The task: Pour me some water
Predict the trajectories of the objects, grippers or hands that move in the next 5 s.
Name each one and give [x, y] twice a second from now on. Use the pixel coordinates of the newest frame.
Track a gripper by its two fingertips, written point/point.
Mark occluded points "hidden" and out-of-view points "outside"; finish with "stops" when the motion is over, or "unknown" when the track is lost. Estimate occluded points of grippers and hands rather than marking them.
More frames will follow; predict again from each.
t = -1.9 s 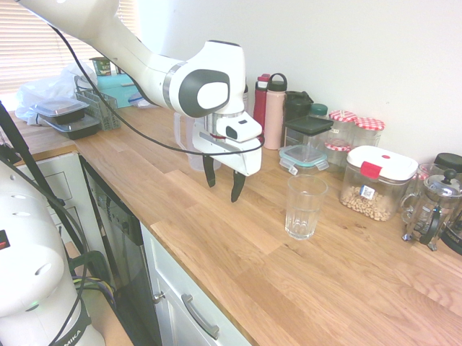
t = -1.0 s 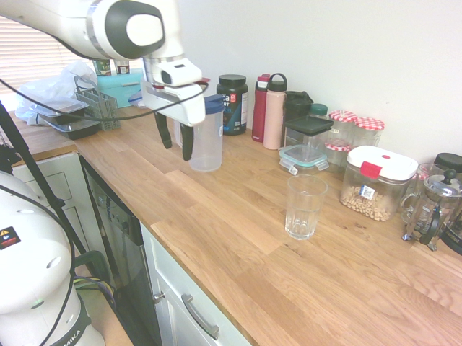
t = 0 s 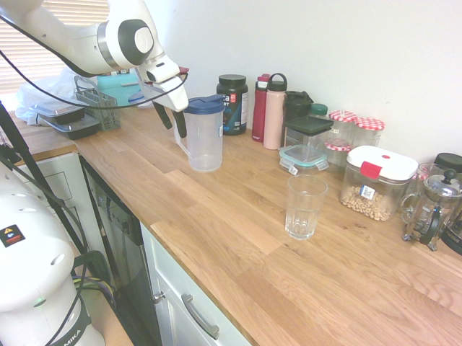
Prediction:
clear plastic pitcher with blue lid: [202, 133] [202, 133] [201, 133] [195, 127] [189, 122] [188, 124] [205, 158] [225, 185] [277, 225] [309, 217] [336, 217]
gripper: [183, 133]/[169, 126] [192, 130]/[179, 123] [188, 128]/[180, 123] [189, 128]/[181, 123] [179, 116]/[178, 115] [165, 109]/[164, 109] [177, 131]/[174, 131] [219, 173]/[215, 173] [277, 210]/[272, 210] [316, 186]/[311, 186] [342, 178]/[338, 178]

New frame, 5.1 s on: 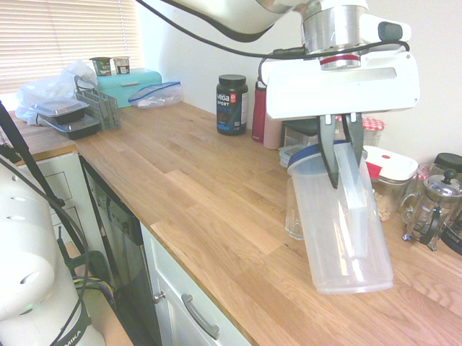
clear plastic pitcher with blue lid: [339, 217] [343, 211] [340, 210] [340, 216] [342, 222] [342, 228] [321, 234] [248, 190] [173, 141] [172, 124] [184, 137]
gripper: [344, 175]/[340, 176] [347, 163]/[343, 164] [343, 165]/[339, 165] [337, 168]/[333, 169] [336, 164]/[332, 165] [342, 192]/[338, 192] [307, 214]/[304, 212] [232, 182]/[230, 181] [142, 130]/[141, 129] [152, 112]/[150, 112] [167, 129]/[166, 128]

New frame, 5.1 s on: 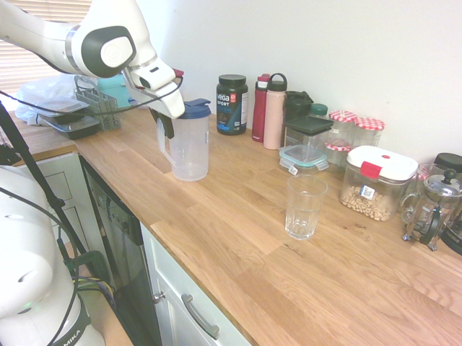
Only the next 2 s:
clear plastic pitcher with blue lid: [186, 140] [196, 137] [201, 134] stops
gripper: [169, 132]/[168, 131] [181, 134]/[179, 134] [188, 130]/[186, 129] [190, 138]/[183, 135] [180, 139]/[163, 137]

